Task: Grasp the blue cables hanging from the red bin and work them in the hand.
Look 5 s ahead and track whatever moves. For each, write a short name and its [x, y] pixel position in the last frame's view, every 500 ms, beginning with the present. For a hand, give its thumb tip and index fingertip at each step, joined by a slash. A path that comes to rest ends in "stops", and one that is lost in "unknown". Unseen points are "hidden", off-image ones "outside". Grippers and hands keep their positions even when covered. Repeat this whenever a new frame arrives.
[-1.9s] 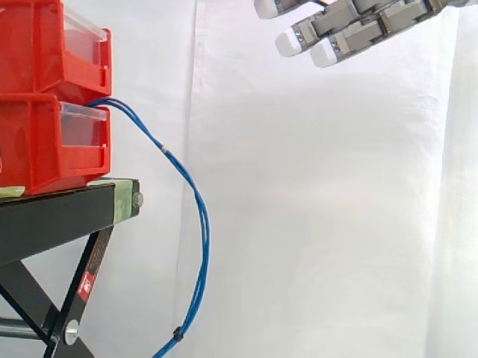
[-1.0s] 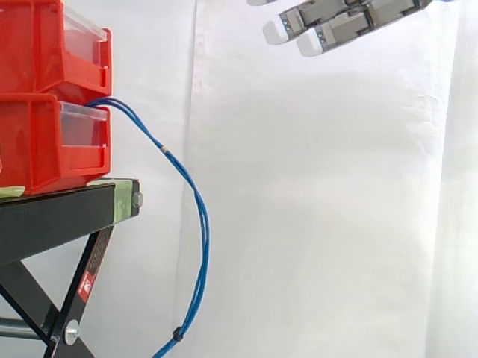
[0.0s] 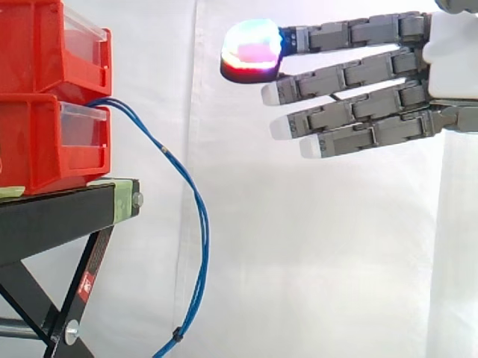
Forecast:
blue cable bundle: [204, 220] [204, 220] [204, 220] [204, 220] [204, 220] [204, 220] [203, 220] [195, 225] [195, 226] [192, 228] [188, 230]
five-fingered robot hand: [370, 0]/[225, 51] [321, 0]/[157, 119] [326, 0]/[148, 51] [343, 0]/[176, 35] [342, 0]/[199, 67] [344, 0]/[206, 102] [344, 9]/[199, 134] [335, 77]/[184, 196] [325, 106]/[178, 216] [301, 138]/[162, 243] [269, 152]/[139, 263]

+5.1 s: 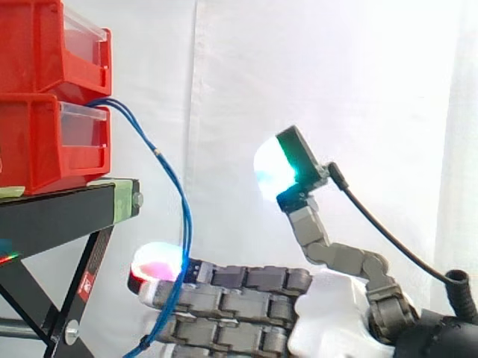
blue cable bundle: [187, 230] [188, 227] [180, 225] [205, 214] [221, 212] [236, 209] [247, 210] stops
five-fingered robot hand: [261, 149]/[132, 265] [226, 140]/[108, 255] [217, 133]/[97, 251] [227, 93]/[110, 229] [214, 112]/[105, 247] [201, 131]/[100, 266] [190, 149]/[98, 284] [185, 159]/[99, 298] stops

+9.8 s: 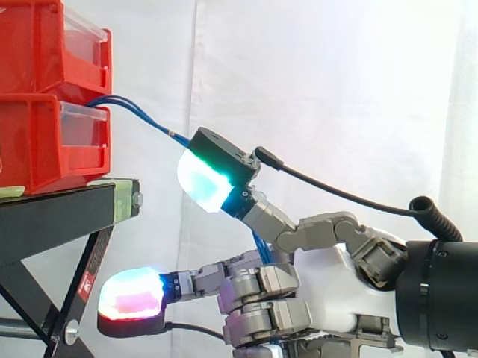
blue cable bundle: [246, 212] [249, 215] [263, 208] [275, 201] [278, 191] [278, 185] [289, 175] [300, 166] [304, 152] [303, 135] [302, 117]
five-fingered robot hand: [184, 160]/[99, 301] [184, 167]/[102, 308] [191, 149]/[119, 294] [196, 128]/[133, 276] [186, 100]/[135, 248] [169, 85]/[133, 223] [167, 58]/[137, 186] [166, 32]/[142, 149] [164, 16]/[143, 119] [161, 8]/[143, 93] [158, 0]/[143, 68]

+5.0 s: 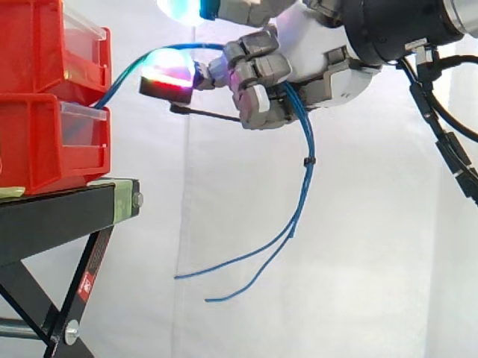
blue cable bundle: [302, 117] [313, 120] [315, 116] [314, 112] [317, 113] [317, 114] [310, 118] [304, 121] [301, 123] [298, 125] [289, 124]
five-fingered robot hand: [158, 0]/[143, 68] [175, 20]/[168, 85] [179, 27]/[177, 80] [176, 35]/[177, 72] [176, 42]/[170, 76] [174, 45]/[164, 79] [164, 19]/[155, 76] [155, 9]/[149, 74] [150, 25]/[148, 75] [144, 40]/[147, 75] [149, 51]/[140, 81]

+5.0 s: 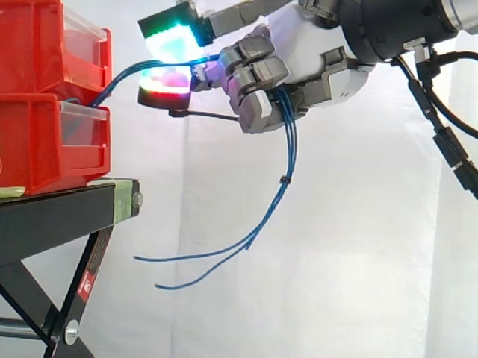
blue cable bundle: [289, 124] [289, 123] [288, 120] [288, 116] [299, 122] [327, 142] [324, 139] [314, 132] [302, 122] [298, 116] [298, 115]
five-fingered robot hand: [149, 51]/[140, 81] [149, 48]/[138, 80] [144, 42]/[133, 77] [139, 36]/[128, 74] [143, 38]/[132, 79] [158, 54]/[152, 95] [164, 63]/[151, 102] [168, 71]/[145, 106] [156, 57]/[131, 89] [157, 55]/[129, 82] [159, 55]/[128, 80]

